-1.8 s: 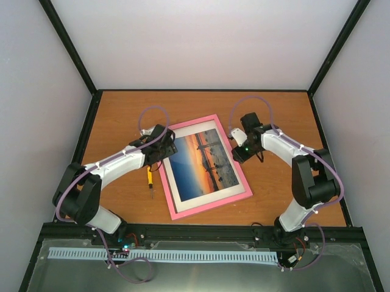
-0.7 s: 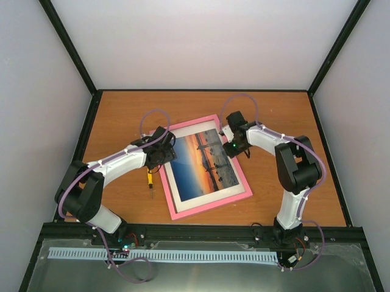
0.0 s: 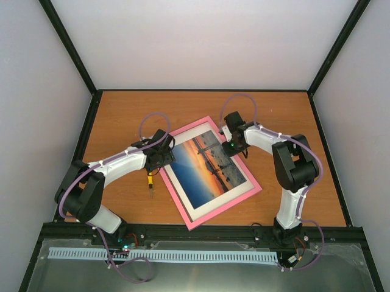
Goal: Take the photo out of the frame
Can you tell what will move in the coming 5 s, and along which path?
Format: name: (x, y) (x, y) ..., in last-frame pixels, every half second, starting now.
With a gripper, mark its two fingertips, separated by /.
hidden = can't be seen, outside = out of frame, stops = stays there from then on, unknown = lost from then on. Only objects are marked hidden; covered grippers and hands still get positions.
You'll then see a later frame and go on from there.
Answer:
pink picture frame: (202, 169) (204, 162) (223, 153) (264, 138) (284, 137) stops
robot's left gripper: (154, 164)/(169, 157) (147, 158)/(163, 150) (144, 154)/(161, 146) (147, 153)/(164, 146) (150, 153)/(166, 146) (152, 155)/(168, 148) (154, 162)/(170, 156) (162, 176)/(176, 171) (164, 182)/(177, 178) stops
robot's right gripper: (229, 152)/(232, 150) (233, 147)/(236, 146) (251, 141)/(254, 140) (297, 128)/(301, 128) (316, 130)/(320, 129) (312, 132)/(315, 131) (308, 135)/(317, 134) (252, 159)/(258, 150) (240, 199)/(239, 184) (239, 198)/(238, 184) (239, 201)/(236, 186)

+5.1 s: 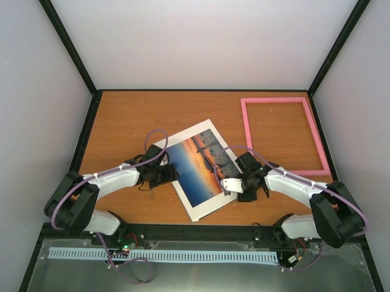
white mat border: (203, 167) (201, 164) (197, 161) (196, 161) (196, 160) (194, 158) (185, 147) (180, 140) stops
robot's left gripper: (166, 180)/(179, 176) (165, 180)/(179, 176) (165, 180)/(178, 176) (162, 179)/(176, 175) (161, 179)/(175, 175) (160, 181)/(174, 177) (158, 178)/(172, 174) (156, 180)/(170, 175) (168, 176)/(180, 175) (176, 183)/(186, 182) (174, 191)/(185, 190)
robot's right gripper: (238, 200)/(236, 186) (235, 196)/(234, 183) (231, 190)/(231, 178) (229, 184)/(230, 172) (228, 190)/(227, 176) (222, 190)/(221, 176) (213, 176)/(215, 164) (211, 162)/(215, 150) (235, 166)/(242, 155) (266, 183)/(271, 178) (262, 186)/(268, 181)

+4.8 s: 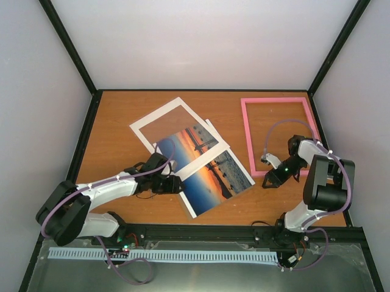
sunset photo: (203, 166) (203, 166) (203, 166) (203, 166) (202, 166) (203, 165) (203, 164) (204, 164) (215, 157) (248, 135) (248, 118)
robot's left gripper: (175, 189)/(185, 189) (175, 191)/(186, 190) (176, 190)/(186, 189) (176, 190)/(186, 189) (176, 190)/(187, 189) (177, 189)/(187, 188) (177, 189)/(187, 188) (176, 189)/(186, 188) (170, 186)/(181, 185) (168, 180)/(179, 179) (166, 178)/(178, 176)
robot's right gripper: (263, 187)/(269, 182) (258, 187)/(264, 182) (251, 184)/(257, 181) (248, 183)/(253, 180) (247, 181)/(251, 179) (242, 177)/(246, 175) (235, 174)/(239, 173) (235, 171)/(237, 171) (244, 164)/(244, 164) (274, 141)/(274, 141) (286, 111)/(286, 111)

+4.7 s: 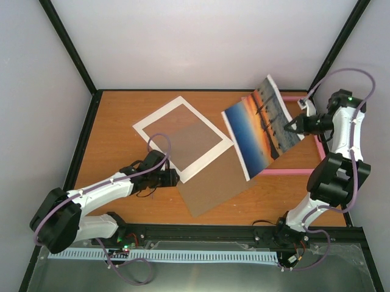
sunset photo: (261, 127) (240, 112) (219, 97) (207, 122) (204, 150) stops
robot's left gripper: (167, 180)/(179, 178) (165, 174)/(177, 172) (149, 162)/(163, 158) (147, 163)/(161, 159) (148, 163)/(163, 159) (151, 163)/(165, 159) (153, 164)/(167, 161) (155, 164)/(169, 161) (152, 163)/(168, 159) (153, 131)/(171, 128) (133, 103)/(155, 100)
robot's right gripper: (284, 129)/(284, 129) (271, 105)/(271, 105) (237, 84)/(237, 84) (230, 143)/(230, 143) (231, 154)/(231, 154) (228, 163)/(231, 165) (230, 167)/(236, 169) (238, 152)/(245, 155) (257, 138)/(269, 138) (272, 109)/(295, 106) (286, 91)/(314, 91)

